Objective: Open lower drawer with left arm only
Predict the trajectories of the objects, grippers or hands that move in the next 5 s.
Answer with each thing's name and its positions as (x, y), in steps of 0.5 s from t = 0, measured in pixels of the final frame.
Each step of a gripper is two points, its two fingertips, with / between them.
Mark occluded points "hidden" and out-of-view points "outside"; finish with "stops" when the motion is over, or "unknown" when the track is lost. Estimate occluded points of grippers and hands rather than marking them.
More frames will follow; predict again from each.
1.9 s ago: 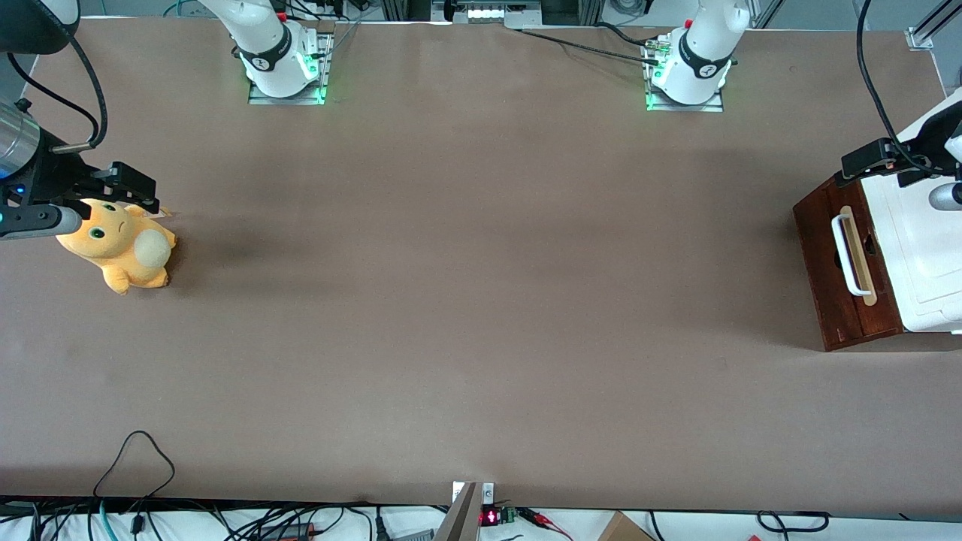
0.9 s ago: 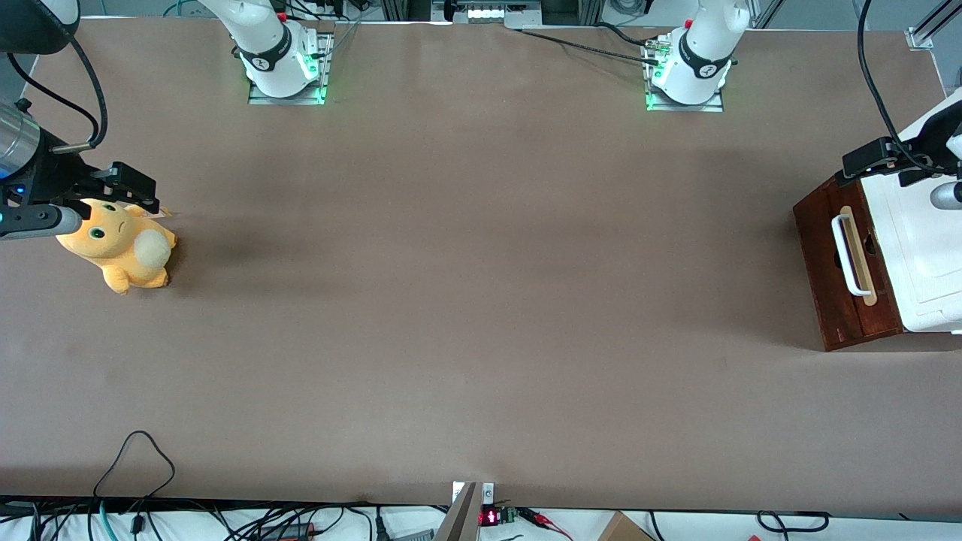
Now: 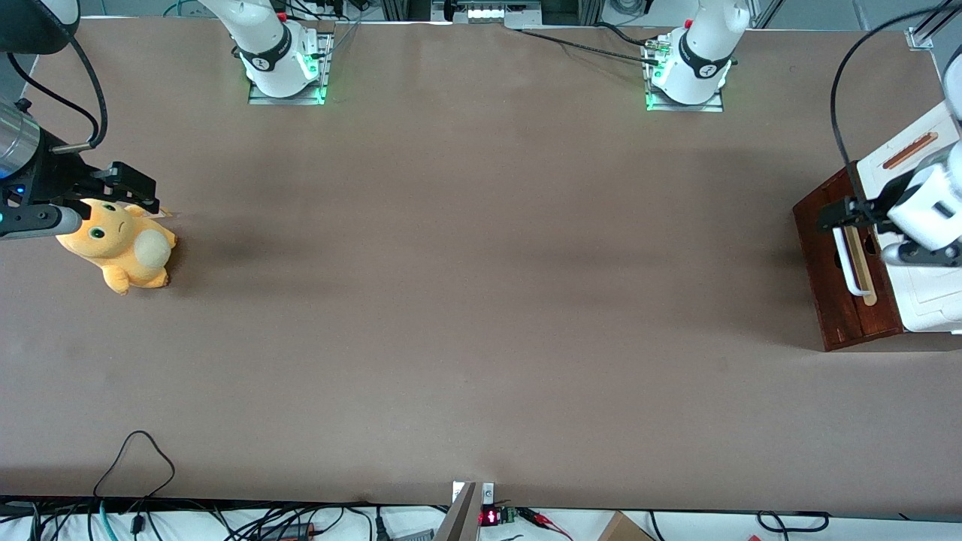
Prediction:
gripper: (819, 231)/(876, 231) (813, 253)/(869, 250) (797, 258)/(848, 248) (796, 254)/(837, 245) (807, 255)/(841, 243) (817, 258)/(847, 242) (833, 260)/(860, 246) (837, 261)/(859, 250) (844, 257)/(862, 248) (851, 253)/(863, 247) (852, 253)/(862, 247)

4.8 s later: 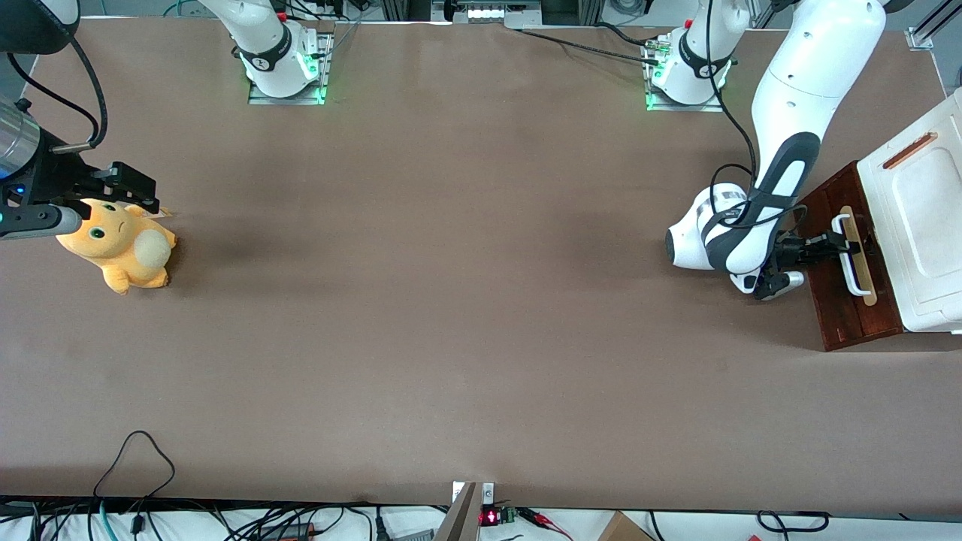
wooden drawer with white handle: (908, 254) (908, 254) (906, 254) (878, 254) (831, 254) (842, 254) stops
gripper: (852, 253)/(862, 247) (856, 251)/(862, 248) (855, 251)/(861, 248) (822, 254)/(827, 251) (775, 253)/(780, 250) (789, 252)/(793, 249) (785, 256)/(799, 247) (751, 258)/(782, 243) (728, 262)/(777, 246) (756, 239)/(814, 226) (788, 241)/(848, 241)

